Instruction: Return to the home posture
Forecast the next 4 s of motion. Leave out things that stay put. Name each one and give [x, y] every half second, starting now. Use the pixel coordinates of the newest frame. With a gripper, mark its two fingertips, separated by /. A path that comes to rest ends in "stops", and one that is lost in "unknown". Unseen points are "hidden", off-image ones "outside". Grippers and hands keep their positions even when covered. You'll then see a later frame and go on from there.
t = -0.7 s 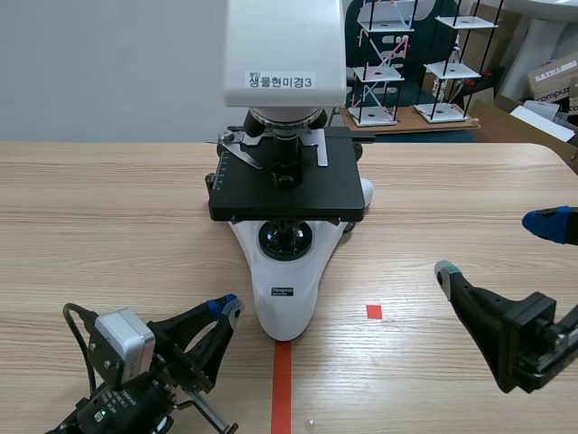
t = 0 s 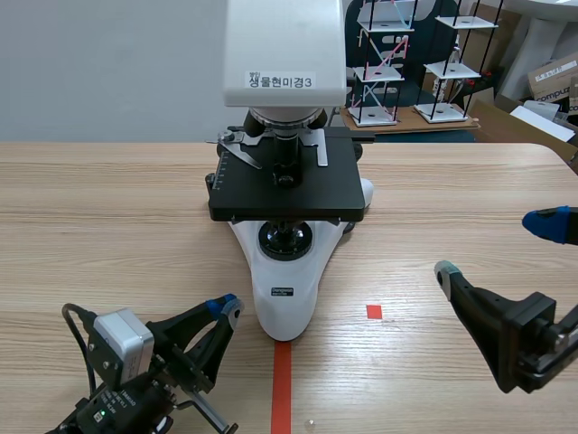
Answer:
left gripper: [233, 298]/[238, 303] [150, 280]/[172, 308] [68, 261]/[105, 314] [17, 243]/[71, 320] [14, 227]/[86, 325] [12, 215]/[96, 324] [13, 211]/[97, 319] stops

